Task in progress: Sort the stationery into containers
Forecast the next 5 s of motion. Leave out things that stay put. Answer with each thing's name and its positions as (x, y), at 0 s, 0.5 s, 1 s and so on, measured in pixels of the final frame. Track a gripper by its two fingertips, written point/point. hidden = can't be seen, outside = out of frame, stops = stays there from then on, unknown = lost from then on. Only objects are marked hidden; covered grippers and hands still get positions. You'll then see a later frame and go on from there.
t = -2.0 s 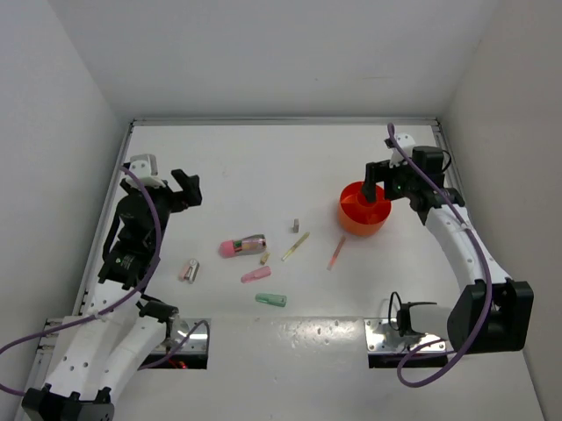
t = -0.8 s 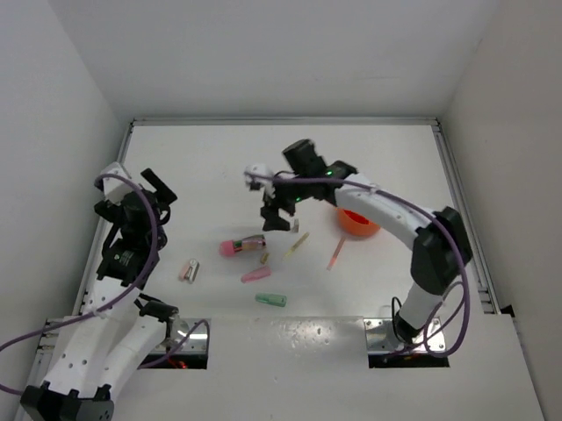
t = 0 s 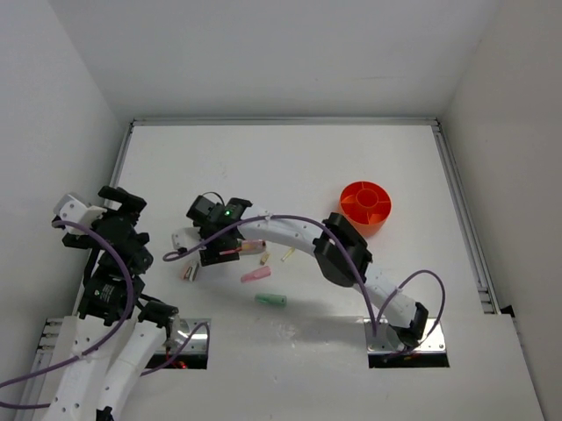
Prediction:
clear tube with pink cap: (242, 246) (242, 246) hidden hidden (365, 174) (369, 177) (369, 184) (367, 188) (366, 190) hidden (368, 200)
robot's left gripper: (96, 216)/(120, 188) (96, 217)/(120, 188) (95, 217)/(120, 188) (111, 202)/(139, 179) (177, 186)/(203, 183) (178, 186)/(205, 184) (178, 186)/(205, 184) (178, 186)/(205, 184) (186, 186)/(212, 186) (210, 191)/(229, 194) (235, 203)/(235, 203)
robot's right gripper: (228, 256)/(223, 233) (239, 253)/(233, 237) (230, 229)/(229, 216) (326, 136)/(341, 129) (359, 162)/(373, 159) (363, 167)/(376, 164) (363, 176)/(376, 173) (360, 182)/(372, 179) (359, 185)/(371, 181) (359, 193)/(375, 186) (354, 173)/(355, 172)

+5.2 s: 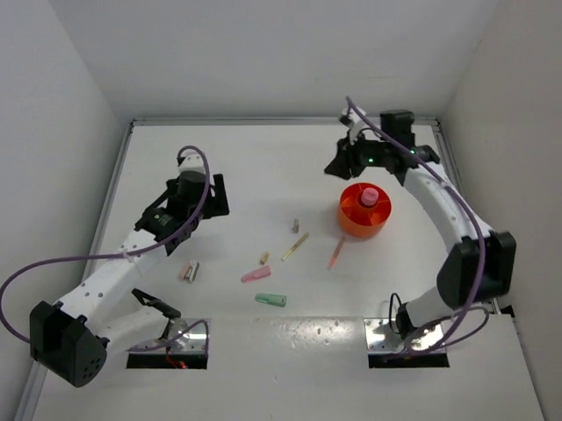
small grey eraser: (296, 225) hidden hidden (301, 218) (310, 203) hidden hidden (349, 199) stops
robot's left gripper: (194, 203)/(223, 200) (159, 205)/(191, 192) (160, 207)/(191, 194) (163, 207)/(192, 196) (230, 223)/(252, 228) (242, 230)/(263, 238) (246, 236)/(266, 244) (257, 243)/(271, 250) (260, 254)/(271, 260) (270, 246)/(272, 247) (340, 174)/(343, 174)
robot's right gripper: (325, 172)/(330, 166) (295, 228)/(306, 219) (291, 229)/(303, 222) (295, 224)/(297, 223) (326, 182)/(328, 180) (341, 194)/(342, 192) (348, 192)/(350, 190) (346, 191)/(349, 187) (357, 161)/(361, 158) (354, 166)/(370, 156) (378, 161)/(379, 161)

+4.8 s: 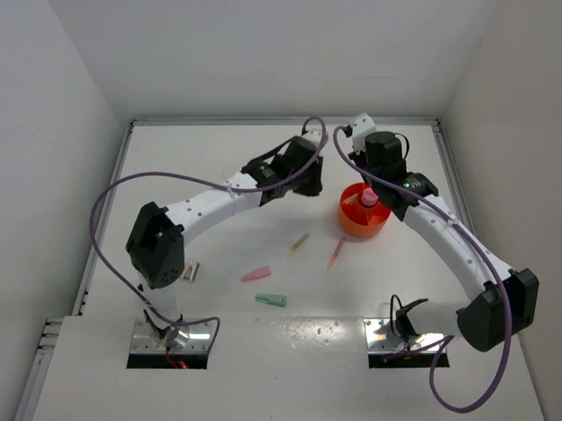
yellow pen: (295, 246) (295, 246) (295, 246) (295, 246) (295, 246) (295, 246) hidden (295, 241) hidden (399, 188) (393, 185)
robot's left gripper: (317, 187)/(321, 188) (345, 194)/(348, 195) (349, 192)/(357, 194) (346, 186)/(348, 186) (241, 206)/(271, 207) (186, 226)/(208, 219) (187, 232)/(214, 226) (196, 233)/(215, 229) (250, 243)/(263, 244) (303, 250)/(322, 260) (306, 249)/(325, 260)
robot's right gripper: (372, 161)/(372, 160) (381, 157)/(383, 156) (381, 157)/(383, 156) (376, 160)/(379, 159) (323, 247)/(322, 241) (291, 254)/(287, 249) (289, 254)/(283, 247) (285, 248)/(284, 247) (329, 147)/(329, 147) (401, 161)/(402, 161) (398, 171)/(399, 171)

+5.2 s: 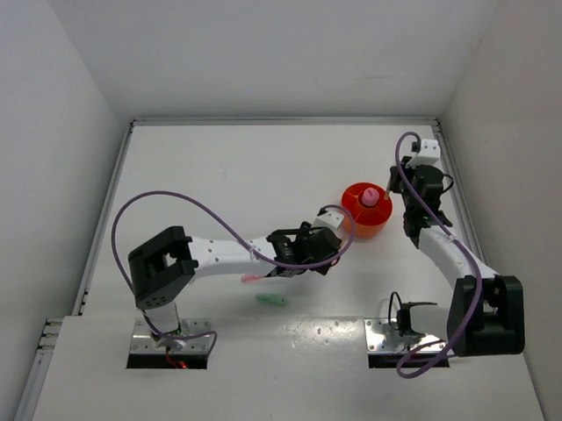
yellow pen: (389, 183) (384, 188) (380, 198) (380, 199) (380, 199) (380, 199) (380, 199) hidden hidden hidden hidden
orange pen: (336, 253) hidden hidden hidden hidden hidden hidden hidden (409, 178) hidden hidden
robot's left gripper: (309, 249)/(326, 259) (320, 251)/(334, 259) (326, 252)/(339, 259) (334, 246)/(345, 252) (334, 240)/(345, 245) (337, 241)/(340, 243) (345, 222)/(348, 223) (397, 184)/(400, 185) (414, 169)/(416, 171) (400, 169)/(403, 170) (400, 167)/(402, 168)
robot's right gripper: (394, 168)/(395, 168) (384, 174)/(389, 174) (384, 173)/(392, 174) (398, 166)/(404, 167) (404, 164)/(410, 166) (407, 165)/(413, 166) (405, 168)/(405, 168) (462, 164)/(463, 165) (466, 165)/(467, 165) (471, 168)/(471, 168) (474, 171)/(474, 172)

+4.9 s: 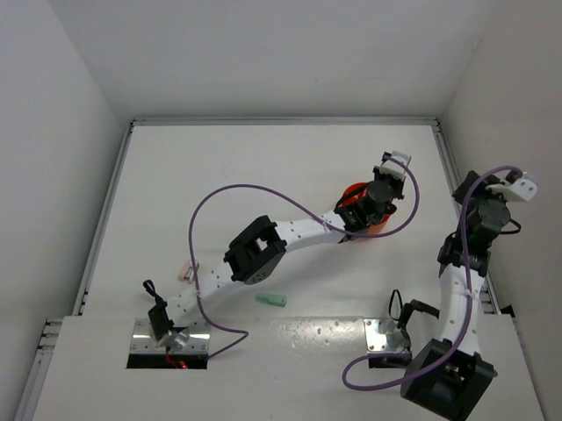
orange pen: hidden hidden hidden (372, 163) (368, 177) (366, 190) (374, 200) (378, 198) (383, 192) (388, 185) (395, 186)
robot's left gripper: (400, 167)/(403, 168) (398, 167)/(401, 168) (382, 154)/(385, 155) (375, 149)/(378, 149) (368, 170)/(370, 171) (376, 181)/(377, 183) (384, 185)/(386, 187) (387, 184)/(389, 185) (385, 177)/(393, 184) (367, 174)/(388, 189) (327, 156)/(350, 169)
robot's right gripper: (473, 171)/(473, 171) (462, 173)/(463, 174) (421, 176)/(423, 176) (414, 172)/(420, 168) (411, 175)/(413, 172) (390, 174)/(394, 165) (385, 178)/(387, 173) (386, 176)/(386, 175) (389, 171)/(389, 169) (394, 164)/(395, 163) (399, 172)/(400, 171)

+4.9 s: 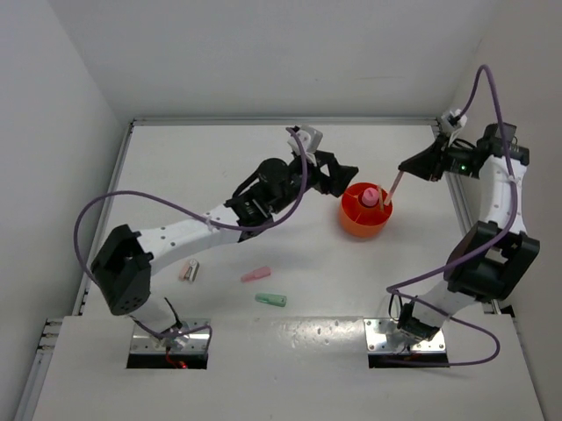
orange pen: (394, 187) (402, 181) (390, 182) (385, 195) (383, 202) (383, 205) hidden hidden hidden (383, 205) (383, 205)
pink highlighter: (256, 275) (256, 275) (256, 275) (256, 275) (256, 275) (256, 275) (256, 275) (256, 275) (256, 279) (270, 263) hidden
robot's left gripper: (333, 154)/(356, 167) (279, 167)/(306, 179) (243, 197)/(270, 206) (239, 211)/(266, 218) (246, 232)/(272, 237) (248, 251)/(255, 252) (251, 264)/(268, 275) (262, 263)/(273, 273) (264, 269)/(272, 276) (280, 251)/(286, 256) (343, 185)/(350, 187)
robot's right gripper: (399, 166)/(400, 165) (409, 161)/(411, 160) (397, 157)/(399, 156) (388, 180)/(390, 179) (381, 189)/(392, 185) (374, 187)/(389, 168) (352, 228)/(352, 216) (352, 228)/(352, 217) (352, 228)/(352, 217) (353, 236)/(353, 208) (381, 188)/(388, 183)

